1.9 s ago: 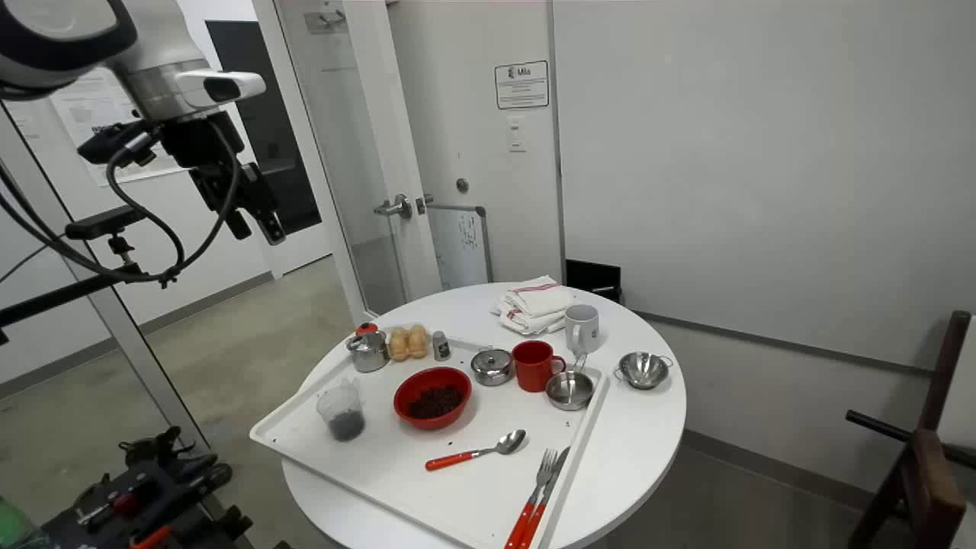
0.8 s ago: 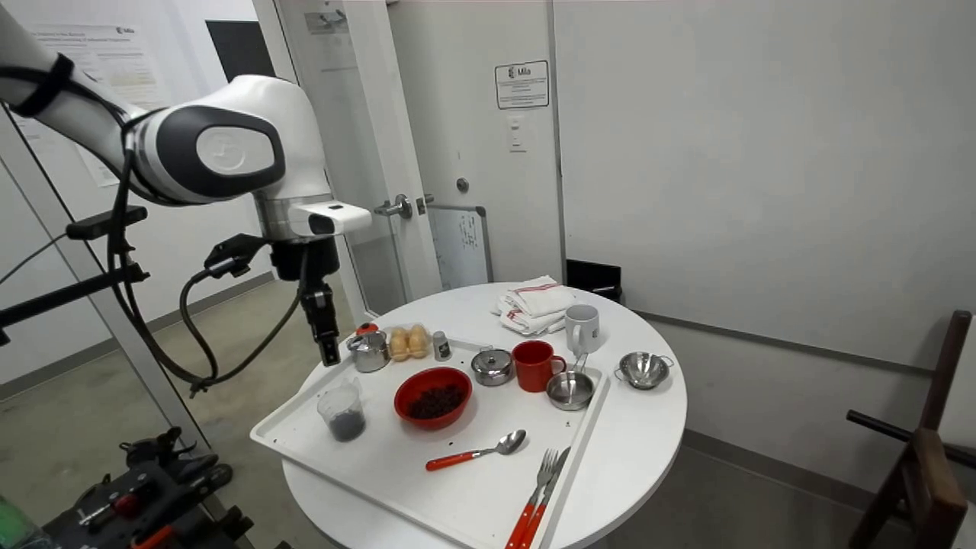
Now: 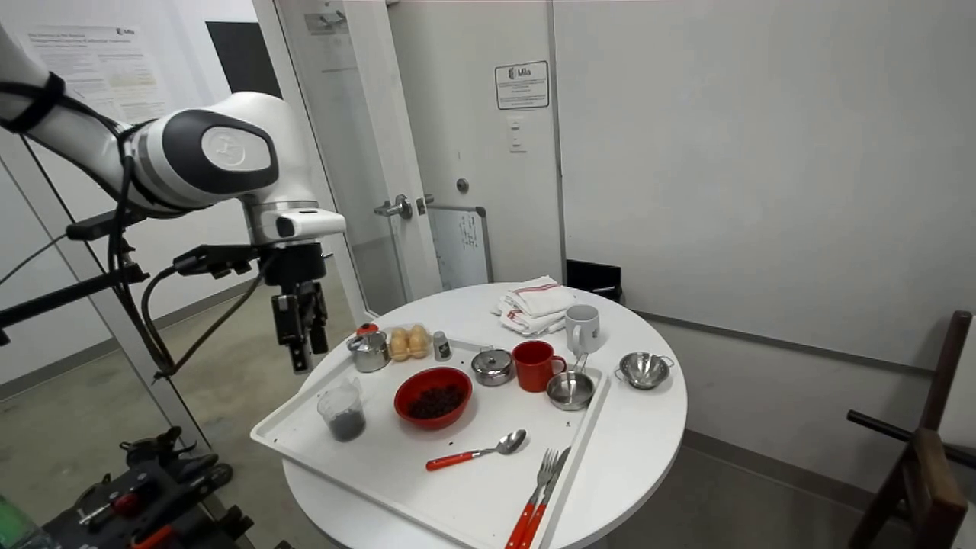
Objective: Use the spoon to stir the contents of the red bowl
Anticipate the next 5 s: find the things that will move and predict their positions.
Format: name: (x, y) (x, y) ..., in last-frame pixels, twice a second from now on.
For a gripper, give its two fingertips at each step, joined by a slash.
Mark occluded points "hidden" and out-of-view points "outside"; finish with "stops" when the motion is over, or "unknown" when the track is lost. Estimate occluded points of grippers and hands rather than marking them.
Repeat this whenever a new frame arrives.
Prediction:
gripper: (308, 372)/(324, 353) (321, 408)/(343, 390) (381, 418)/(384, 395) (395, 424)/(395, 397) (388, 434)/(393, 409) (394, 468)/(398, 440) (416, 458)/(414, 427) (417, 481)/(415, 444) (429, 474)/(428, 454) (428, 472)/(426, 447) (431, 469)/(430, 455)

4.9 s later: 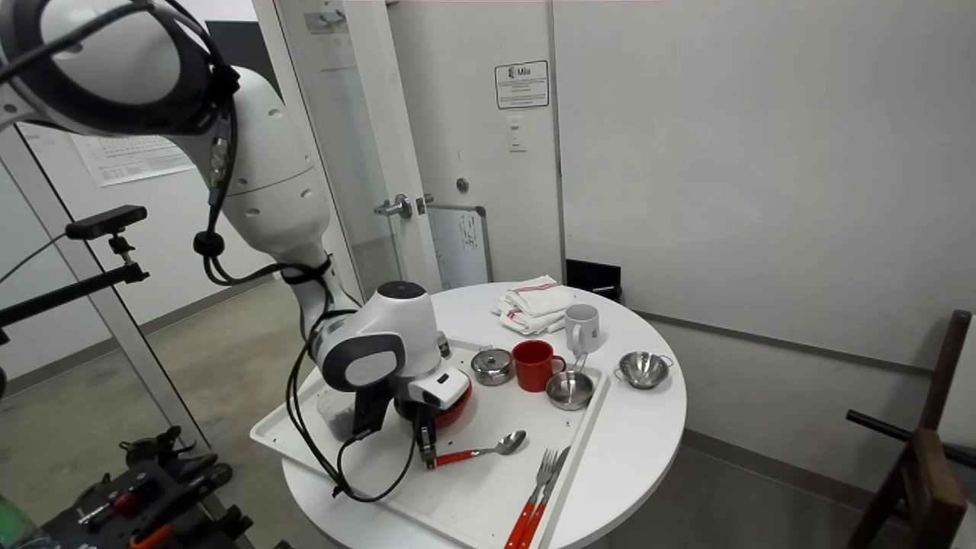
red-handled spoon: (479, 450) (481, 448) (482, 442) (471, 404) (439, 357) (412, 323) (413, 340) (427, 348) (434, 350) (441, 353) (441, 357)
gripper: (430, 468)/(428, 452) (432, 471)/(431, 462) (437, 466)/(436, 459) (421, 429)/(420, 423) (399, 366)/(396, 363) (371, 345)/(365, 344) (380, 357)/(373, 357) (406, 360)/(397, 363) (416, 359)/(407, 363) (433, 350)/(424, 355) (438, 340)/(430, 346)

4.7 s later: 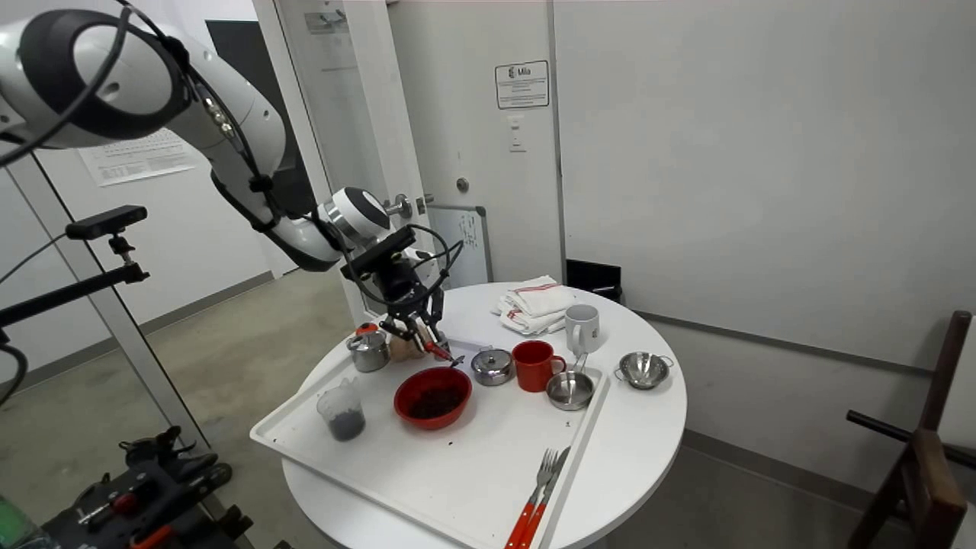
red-handled spoon: (444, 354) (438, 360) (433, 366) (429, 374) (432, 390) (432, 397) (434, 405) (440, 408) (454, 367) (453, 343) (451, 357)
red bowl with dark contents: (433, 398) (433, 398) (433, 398) (433, 398) (433, 399) (433, 402) (433, 407) (433, 417) stops
gripper: (439, 346)/(430, 352) (434, 341)/(425, 348) (431, 354)/(422, 360) (430, 363)/(421, 369) (427, 372)/(418, 378) (427, 373)/(417, 379) (428, 388)/(418, 394) (434, 389)/(424, 396) (445, 340)/(436, 349) (443, 313)/(436, 321) (440, 328)/(433, 336)

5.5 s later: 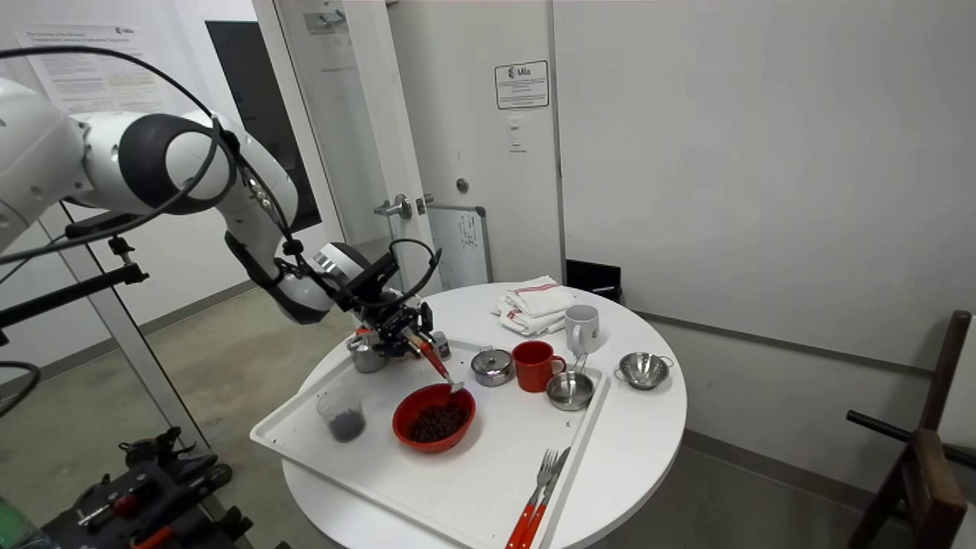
red-handled spoon: (441, 369) (441, 386) (442, 402) (437, 387) (432, 368) (432, 370) (434, 380) (441, 392) (441, 400) (434, 369) (433, 358)
gripper: (433, 345)/(426, 352) (432, 370)/(423, 377) (437, 390)/(427, 397) (431, 364)/(423, 371) (424, 340)/(416, 348) (425, 343)/(417, 350) (429, 355)/(421, 362) (436, 368)/(428, 375) (440, 383)/(431, 391) (427, 345)/(419, 353) (425, 331)/(418, 338)

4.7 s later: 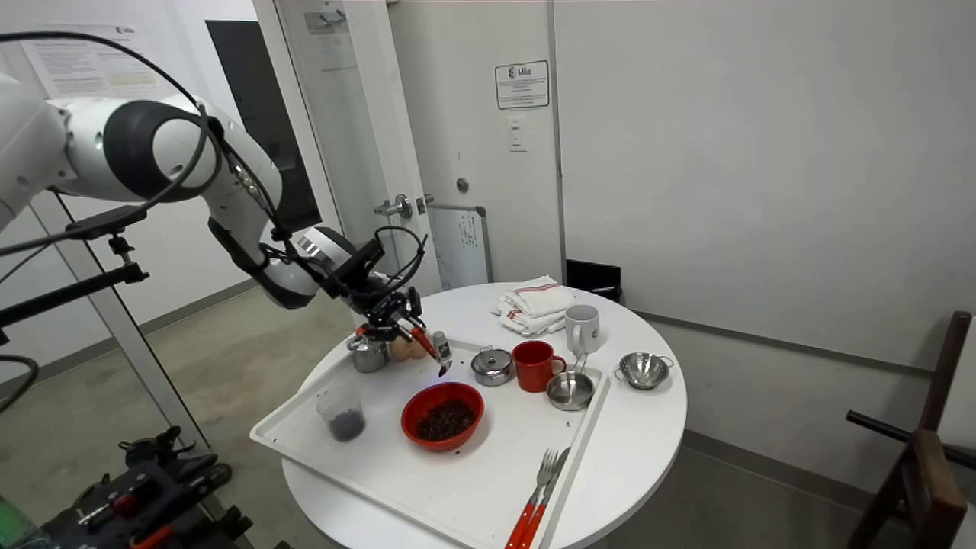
red-handled spoon: (432, 352) (435, 364) (435, 380) (438, 398) (442, 417) (445, 409) (448, 398) (451, 387) (439, 395) (434, 398) (446, 389)
gripper: (424, 330)/(417, 337) (427, 341)/(420, 348) (430, 357)/(422, 365) (429, 379)/(420, 386) (436, 397)/(427, 405) (453, 364)/(445, 372) (454, 355)/(447, 363) (449, 364)/(442, 371) (436, 355)/(428, 362) (427, 396)/(418, 403) (440, 406)/(431, 414)

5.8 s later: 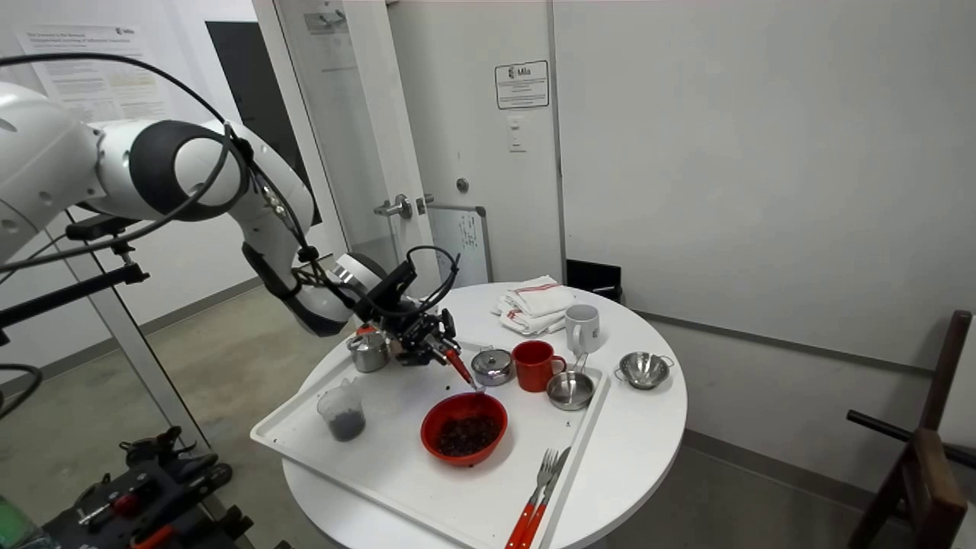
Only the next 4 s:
red-handled spoon: (465, 374) (458, 386) (462, 390) (471, 389) (481, 388) (483, 391) (481, 401) (468, 393) (457, 387)
gripper: (458, 352)/(451, 360) (454, 358)/(446, 366) (446, 392)/(437, 400) (449, 405)/(440, 413) (472, 371)/(464, 379) (475, 365)/(468, 374) (475, 386)/(467, 394) (461, 375)/(453, 384) (448, 357)/(441, 365)

